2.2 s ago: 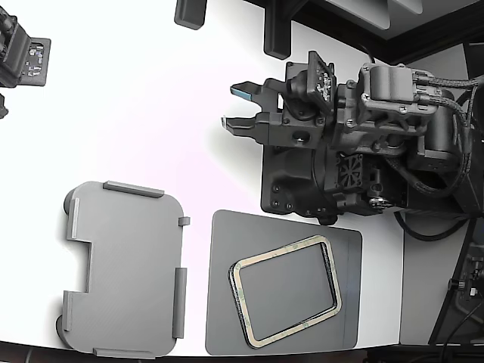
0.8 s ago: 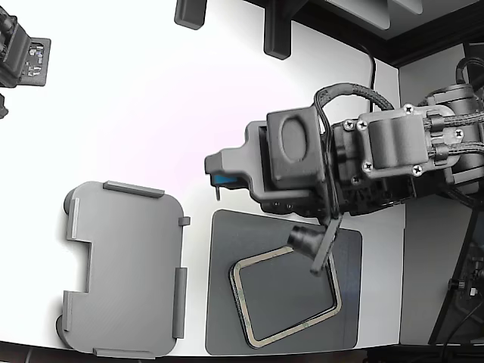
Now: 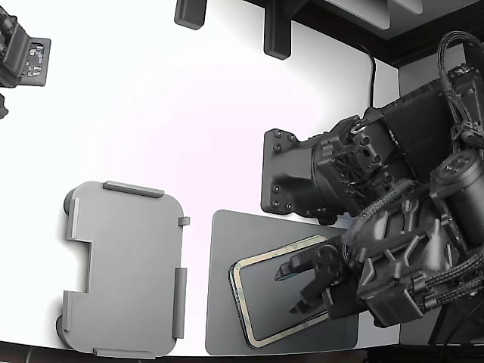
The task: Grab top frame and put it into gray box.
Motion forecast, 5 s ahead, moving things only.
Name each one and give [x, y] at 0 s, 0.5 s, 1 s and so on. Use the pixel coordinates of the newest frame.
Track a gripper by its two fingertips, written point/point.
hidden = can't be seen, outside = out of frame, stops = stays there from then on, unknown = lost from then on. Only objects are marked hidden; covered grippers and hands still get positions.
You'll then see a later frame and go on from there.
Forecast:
rectangular frame with tan adhesive backing: [287, 290] [287, 290] [287, 290] [287, 290] [287, 290] [287, 290] [287, 290] [290, 289] [292, 288] [283, 295] [270, 305]
robot gripper: [290, 311]/[275, 278] [305, 325]/[295, 294] [311, 329]/[303, 300] [318, 333]/[311, 306] [320, 335]/[316, 311] [318, 334]/[315, 313] [316, 331]/[315, 314] [316, 327]/[315, 315] [317, 323]/[315, 316] [294, 320]/[294, 317] [265, 318]/[267, 318]

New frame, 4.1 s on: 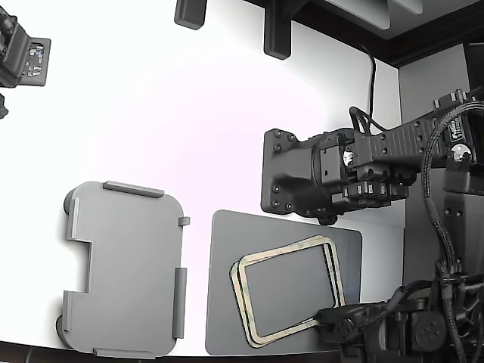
rectangular frame with tan adhesive backing: [293, 287] [280, 297] [267, 307] [243, 310] [174, 284] [133, 266] [131, 271] [130, 275] [129, 272] stops
robot gripper: [317, 322]/[315, 316] [288, 320]/[288, 317] [259, 318]/[261, 318] [229, 308]/[232, 310] [197, 267]/[196, 265] [177, 244]/[175, 240] [176, 251]/[174, 247] [174, 254]/[172, 251] [172, 252]/[170, 248] stops

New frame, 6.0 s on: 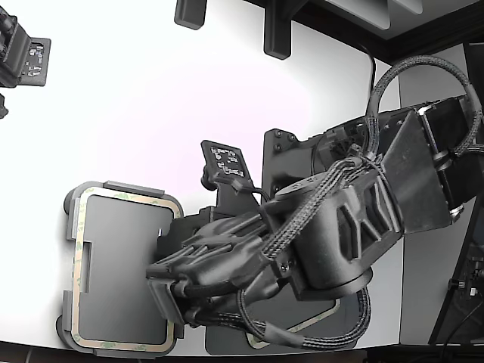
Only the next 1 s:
robot gripper: [172, 257]/[157, 245] [194, 174]/[181, 182] [215, 90]/[205, 119]

